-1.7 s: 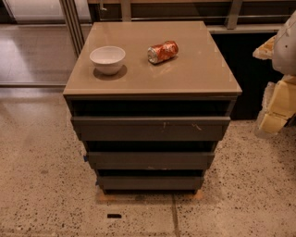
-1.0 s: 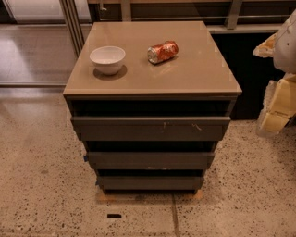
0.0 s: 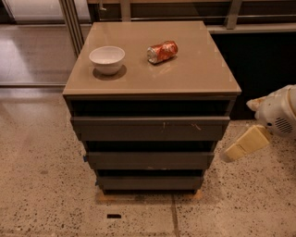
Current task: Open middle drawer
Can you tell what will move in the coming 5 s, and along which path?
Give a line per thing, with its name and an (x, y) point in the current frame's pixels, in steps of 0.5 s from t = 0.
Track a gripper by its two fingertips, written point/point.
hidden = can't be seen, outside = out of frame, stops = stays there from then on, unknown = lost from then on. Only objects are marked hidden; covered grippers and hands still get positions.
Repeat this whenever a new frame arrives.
robot gripper: (248, 104)/(223, 158) (216, 103)/(196, 144) (200, 115)/(185, 142) (192, 122)/(187, 133) (184, 130)/(182, 137) (176, 140)/(175, 146) (168, 150)/(168, 155) (164, 155)/(163, 160) (165, 157)/(164, 162) stops

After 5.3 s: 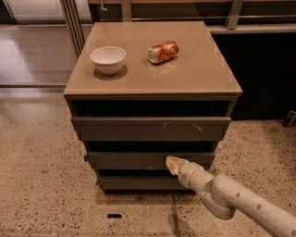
gray drawer: (151, 158) (151, 158) (151, 158) (151, 158) (151, 158) (151, 159) (151, 159) (151, 159) (151, 160) (151, 162) (151, 165)
robot gripper: (168, 157)/(166, 162) (167, 155)/(166, 160) (166, 152)/(165, 157) (167, 150)/(166, 155) (170, 147)/(169, 152) (168, 147)/(167, 152) (167, 146)/(167, 152) (167, 148)/(167, 153) (163, 150)/(163, 155) (158, 154)/(157, 158) (154, 159)/(154, 163)

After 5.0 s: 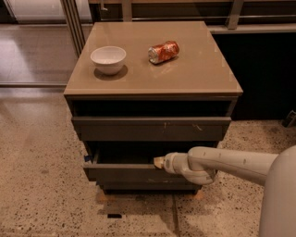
gray drawer: (151, 165) (151, 165) (151, 165) (151, 166) (151, 167) (151, 168) (150, 170) (150, 172) stops
robot gripper: (154, 159)/(154, 163) (155, 158)/(155, 162) (154, 155)/(154, 160) (156, 158)/(156, 162) (158, 161)/(159, 165) (159, 164)/(159, 169) (155, 169)/(156, 174) (155, 174)/(156, 178) (155, 178)/(156, 183) (161, 171)/(161, 176) (166, 164)/(165, 169)

